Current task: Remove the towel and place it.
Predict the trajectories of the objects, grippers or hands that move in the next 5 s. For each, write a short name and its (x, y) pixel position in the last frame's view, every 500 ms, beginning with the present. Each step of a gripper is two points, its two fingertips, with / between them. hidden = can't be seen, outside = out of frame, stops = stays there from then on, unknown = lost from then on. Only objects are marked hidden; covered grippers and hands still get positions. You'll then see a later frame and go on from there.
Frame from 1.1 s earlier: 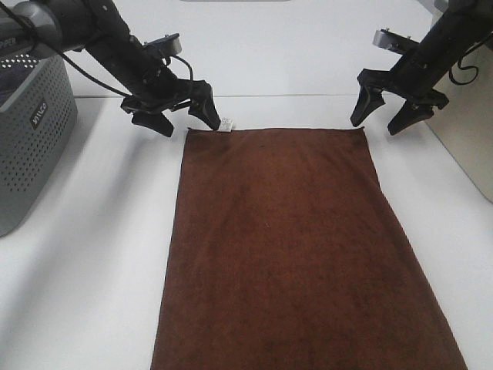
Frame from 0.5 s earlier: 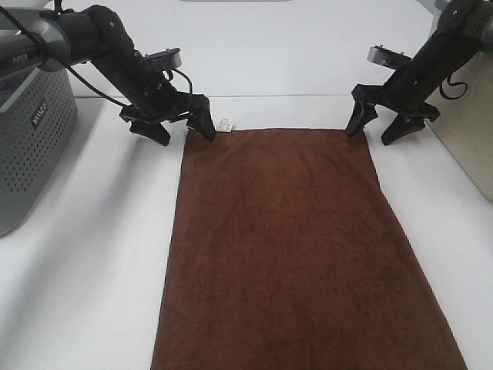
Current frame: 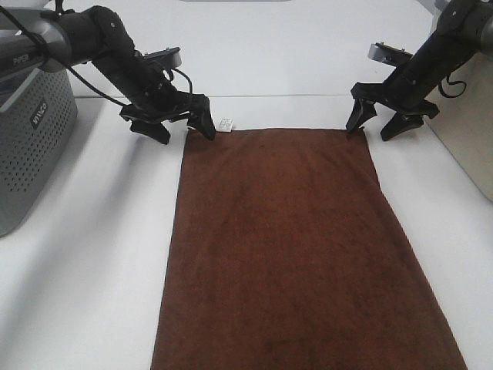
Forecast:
brown towel: (296, 264) (296, 264) (296, 263) (295, 261) (301, 251) (300, 244) (297, 240) (293, 236) stops
left gripper: (167, 143)/(213, 139) (196, 145)/(237, 140) (214, 150)/(223, 145) (214, 137)/(219, 133) (211, 115)/(215, 110) (213, 101)/(218, 95) (218, 92)/(222, 86) (223, 82)/(227, 77) (224, 83)/(228, 78) (223, 90)/(227, 84) (223, 97)/(227, 91)
right gripper: (348, 133)/(384, 140) (329, 135)/(358, 139) (344, 136)/(351, 139) (344, 129)/(347, 133) (340, 90)/(343, 94) (338, 79)/(341, 84) (336, 78)/(339, 83) (333, 77)/(337, 82) (332, 78)/(335, 83) (331, 80)/(334, 85) (328, 81)/(331, 87)

